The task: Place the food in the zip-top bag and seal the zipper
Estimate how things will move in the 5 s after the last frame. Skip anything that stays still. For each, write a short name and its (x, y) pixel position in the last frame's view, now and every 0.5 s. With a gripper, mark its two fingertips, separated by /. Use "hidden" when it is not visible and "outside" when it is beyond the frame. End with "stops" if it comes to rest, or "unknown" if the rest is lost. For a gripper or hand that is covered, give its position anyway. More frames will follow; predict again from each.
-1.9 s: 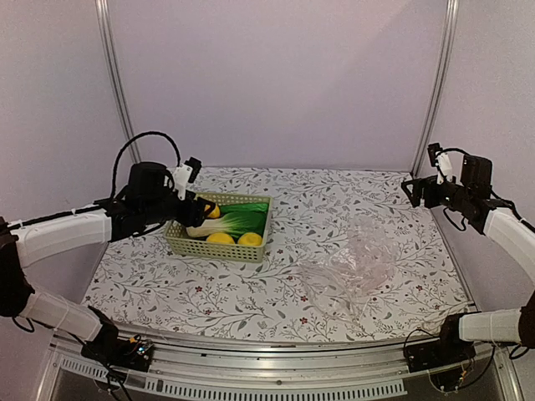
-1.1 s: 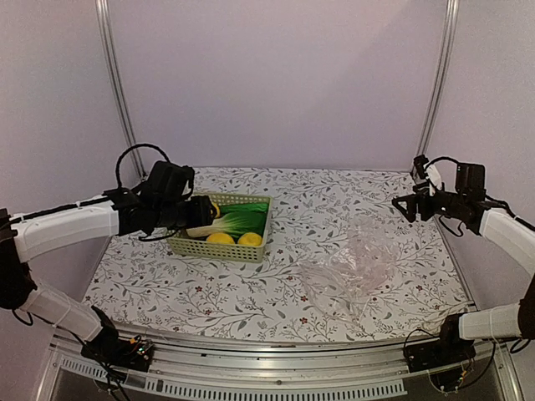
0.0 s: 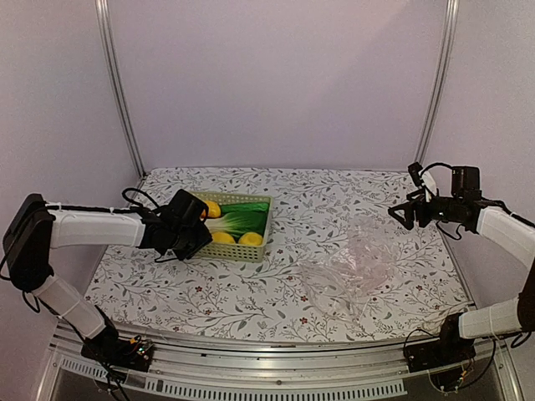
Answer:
pale green perforated basket: (221, 227) (236, 240) (245, 249) stops
clear zip-top bag: (350, 272) (350, 272) (350, 272) (350, 272) (349, 275) (358, 263) (365, 252) (367, 254) (362, 226) (358, 216) (349, 212)
orange-yellow mango: (205, 210) (242, 221) (265, 230) (267, 231) (267, 231) (267, 231) (267, 231) (267, 231) (267, 231) (267, 231) hidden
yellow lemon: (250, 241) (234, 263) (222, 277) stops
yellow lemon: (220, 241) (220, 248) (220, 253) stops
green and white bok choy: (227, 224) (239, 241) (245, 253) stops
green cucumber: (244, 207) (264, 237) (276, 257) stops
robot's left gripper: (198, 245)/(208, 238) (205, 237)/(206, 236) (209, 229)/(209, 229) (197, 217)/(215, 216) (191, 200)/(211, 197) (195, 204)/(215, 202) (200, 204)/(220, 202) (219, 205)/(238, 204) (269, 208)/(294, 206) (318, 206)/(341, 199) (331, 217)/(343, 211)
robot's right gripper: (390, 211)/(408, 197) (389, 213)/(406, 200) (369, 216)/(380, 200) (342, 276)/(347, 250) (338, 290)/(344, 263) (350, 266)/(360, 244) (358, 241)/(369, 224) (366, 248)/(375, 236) (372, 227)/(372, 227) (365, 210)/(365, 210) (359, 208)/(360, 208)

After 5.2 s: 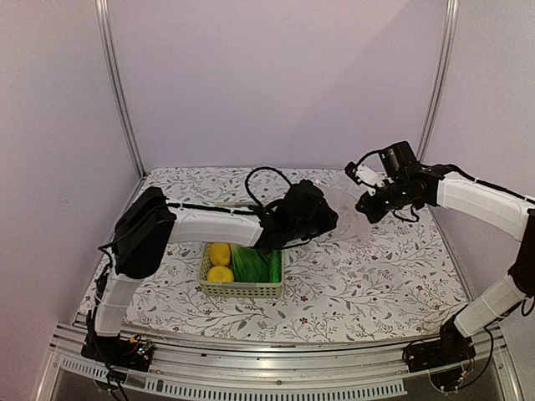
clear zip-top bag: (346, 211) (344, 206) (350, 204) (360, 195) (380, 171) (368, 206) (366, 206) stops
robot's left gripper: (329, 219)/(335, 215) (324, 212)/(326, 211) (323, 198)/(348, 192) (311, 206)/(338, 208) (267, 216)/(296, 221) (225, 233)/(252, 229) (226, 240)/(251, 236) (229, 202)/(253, 200) (234, 204)/(256, 205) (235, 217)/(256, 219) (243, 219)/(261, 220)
robot's right gripper: (357, 208)/(357, 208) (356, 206)/(356, 206) (363, 200)/(363, 200) (378, 186)/(378, 186) (399, 163)/(399, 163) (382, 199)/(383, 198) (380, 201)/(380, 201) stops

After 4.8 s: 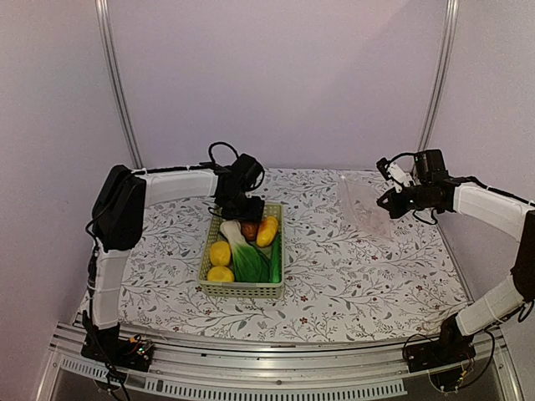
clear zip-top bag: (364, 208) (364, 208) (363, 207) (352, 211) (340, 218) (346, 216) (347, 216) (355, 210) (371, 199) (370, 203) (370, 205)
brown potato: (249, 228) (250, 229) (258, 201) (283, 175) (327, 167) (345, 187) (340, 216) (350, 222) (372, 212) (372, 215) (371, 216)
robot's left gripper: (240, 218)/(260, 220) (245, 219)/(259, 221) (240, 185)/(255, 185) (278, 161)/(294, 167) (322, 149)/(337, 157) (337, 164)/(352, 172) (331, 151)/(359, 164) (313, 154)/(343, 170) (281, 194)/(309, 206) (268, 203)/(297, 211) (255, 215)/(281, 219)
robot's right gripper: (379, 202)/(379, 202) (378, 202)/(379, 202) (378, 203)/(378, 203) (366, 203)/(366, 203) (362, 206)/(362, 205) (362, 203)/(362, 203) (361, 199)/(361, 199) (384, 169)/(384, 169) (388, 179)/(388, 179) (383, 192)/(383, 192) (383, 192)/(383, 192)

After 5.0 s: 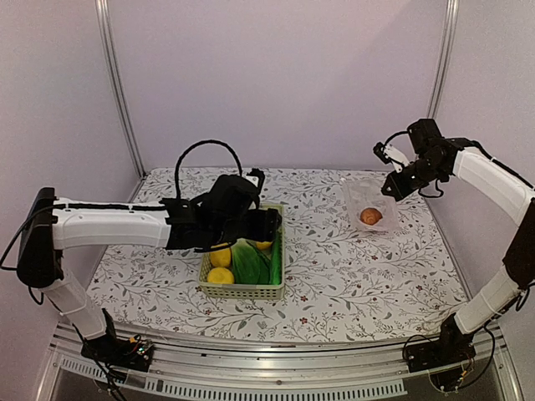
clear zip-top bag: (369, 205) (369, 205) (369, 207) (369, 208) (369, 209) (369, 208) (369, 208) (363, 211) (355, 217) (356, 218) (360, 213)
brown potato: (371, 216) (369, 216) (369, 218) (369, 219) (369, 219) (369, 220) (367, 220) (360, 222) (346, 229) (355, 226) (361, 222)
orange-yellow mango: (267, 233) (267, 233) (267, 233) (267, 233) (266, 232) (265, 229) (278, 202) (333, 176) (356, 192) (353, 223) (355, 226)
robot's left gripper: (255, 216)/(280, 220) (244, 234)/(266, 237) (248, 232)/(269, 234) (257, 229)/(276, 231) (255, 232)/(273, 234) (260, 231)/(273, 232) (259, 198)/(273, 198) (330, 180)/(341, 185) (349, 181)/(362, 189) (338, 175)/(359, 187) (293, 179)/(315, 189)
robot's right gripper: (383, 192)/(383, 192) (384, 192)/(384, 192) (383, 194)/(384, 194) (384, 195)/(384, 195) (383, 196)/(383, 196) (383, 196)/(383, 196) (384, 195)/(384, 195) (375, 197)/(375, 197) (371, 193)/(371, 193) (369, 194)/(369, 194) (384, 176)/(384, 176)

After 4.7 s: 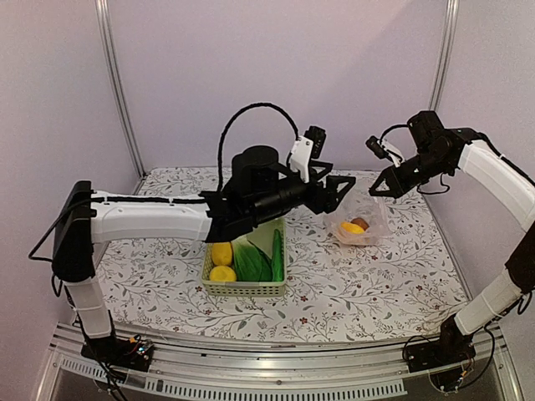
clear zip-top bag: (357, 217) (361, 212) (365, 206) (365, 208) (365, 209) (365, 213) stops
brown potato: (359, 225) (362, 220) (366, 216) stops
orange-yellow mango: (352, 228) (356, 224) (360, 221) (360, 222) (360, 223) (360, 226) stops
yellow lemon: (222, 277) (222, 277) (222, 277) (222, 277) (222, 277) (222, 277) (222, 277) (222, 276) (225, 262) (226, 245) (256, 218)
robot's left gripper: (333, 168)/(354, 181) (267, 208)/(290, 216) (229, 239)/(251, 244) (222, 258)/(241, 264) (214, 266)/(231, 273) (216, 266)/(238, 275) (216, 268)/(238, 278) (218, 267)/(235, 276) (221, 250)/(238, 258) (220, 234)/(238, 241) (241, 211)/(258, 217)
robot's right gripper: (372, 192)/(372, 192) (385, 175)/(385, 175) (383, 186)/(383, 185) (383, 187)/(383, 187) (383, 189)/(383, 189) (382, 194)/(382, 194) stops

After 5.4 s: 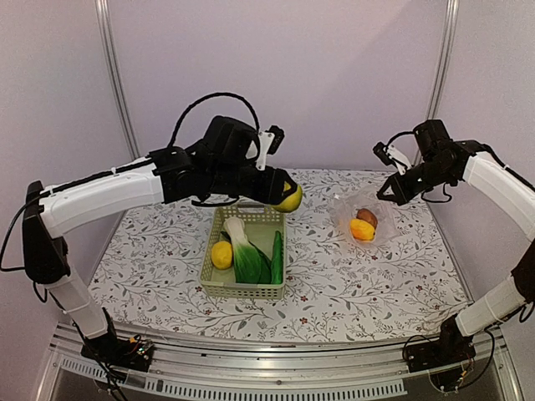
clear zip-top bag: (363, 217) (357, 219) (352, 219) (351, 217) (352, 216) (353, 216) (356, 214) (360, 216) (361, 218) (367, 211) (379, 199)
brown potato: (366, 219) (361, 224) (354, 233) (355, 232) (357, 231) (357, 230) (358, 228) (362, 231) (363, 231) (368, 229) (383, 219)
orange-yellow mango: (360, 229) (354, 233) (337, 239) (335, 235) (337, 233) (337, 233) (336, 231) (338, 230) (338, 230) (343, 226) (363, 216)
yellow lemon: (286, 196) (340, 180) (344, 230) (344, 242) (344, 241) (344, 240) (343, 239) (347, 240) (349, 241) (354, 235) (369, 224)
robot's left gripper: (279, 184)/(295, 189) (336, 159)/(351, 165) (347, 176)/(370, 189) (322, 153)/(351, 169) (262, 195)/(290, 210) (229, 217)/(257, 227) (216, 243)/(240, 245) (230, 249)/(254, 252) (252, 230)/(277, 237) (217, 223)/(243, 234) (210, 232)/(233, 246)
robot's right gripper: (379, 196)/(379, 196) (371, 192)/(372, 192) (368, 186)/(368, 186) (367, 187)/(367, 187) (369, 187)/(369, 187) (371, 187)/(371, 187) (375, 184)/(375, 184) (380, 185)/(380, 184) (381, 188)/(381, 188) (381, 187)/(381, 187) (400, 163)/(400, 163)

